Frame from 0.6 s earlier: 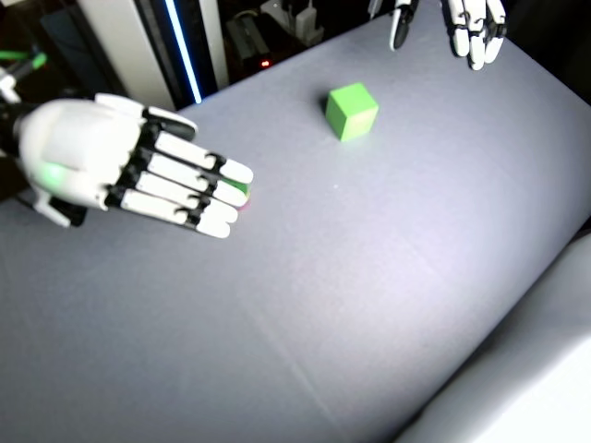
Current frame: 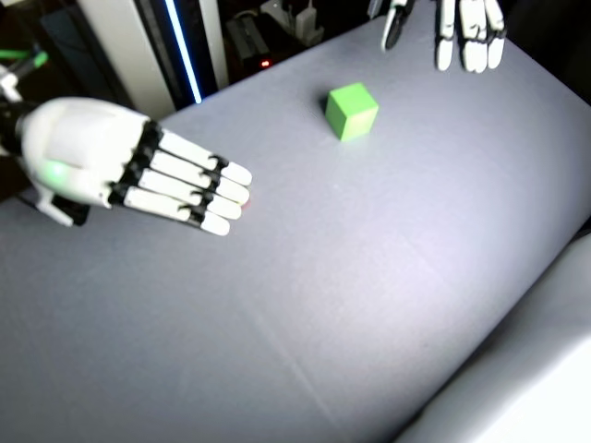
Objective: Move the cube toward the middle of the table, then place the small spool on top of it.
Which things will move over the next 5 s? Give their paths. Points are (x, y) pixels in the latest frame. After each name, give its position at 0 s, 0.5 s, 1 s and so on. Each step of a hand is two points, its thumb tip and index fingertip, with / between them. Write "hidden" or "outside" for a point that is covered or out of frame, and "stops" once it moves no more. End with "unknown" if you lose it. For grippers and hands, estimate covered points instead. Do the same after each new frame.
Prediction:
green cube: (352, 112) (352, 112) (352, 112) (364, 116) (385, 124) (380, 144) (361, 165) (362, 169) stops
left robot hand: (190, 162)/(250, 179) (190, 163)/(250, 179) (189, 164)/(249, 180) (189, 165)/(249, 181) (189, 166)/(248, 183) (189, 168)/(247, 184) (191, 171)/(246, 186) (192, 171)/(246, 186) (193, 172)/(246, 186) (196, 170)/(253, 180) (201, 167)/(263, 173)
right robot hand: (386, 49)/(443, 69) (364, 63)/(406, 97) (341, 77)/(369, 125) (349, 87)/(369, 140) (377, 96)/(394, 145) (374, 117)/(387, 166) (358, 139)/(367, 189) (357, 144)/(367, 196) (355, 149)/(365, 202) (368, 118)/(396, 154) (384, 77)/(434, 92)

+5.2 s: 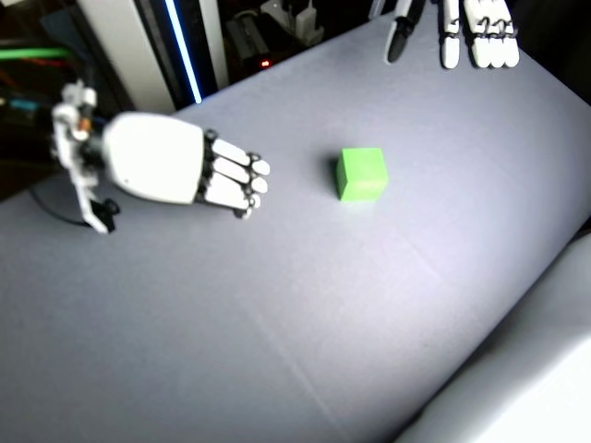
small multicolored spool: hidden hidden hidden hidden hidden hidden (359, 159) hidden hidden hidden (373, 168)
left robot hand: (202, 166)/(267, 170) (207, 173)/(258, 175) (211, 179)/(250, 181) (216, 185)/(243, 186) (281, 158)/(311, 160) (334, 144)/(364, 144) (347, 149)/(374, 149) (355, 155)/(381, 155) (359, 159)/(392, 158) (356, 150)/(418, 138) (360, 115)/(444, 90)
right robot hand: (391, 61)/(450, 67) (391, 62)/(451, 70) (391, 62)/(452, 73) (391, 63)/(453, 76) (393, 64)/(451, 77) (405, 59)/(464, 75) (425, 51)/(479, 67) (427, 50)/(480, 66) (425, 52)/(479, 66) (426, 50)/(481, 64) (428, 47)/(487, 57)

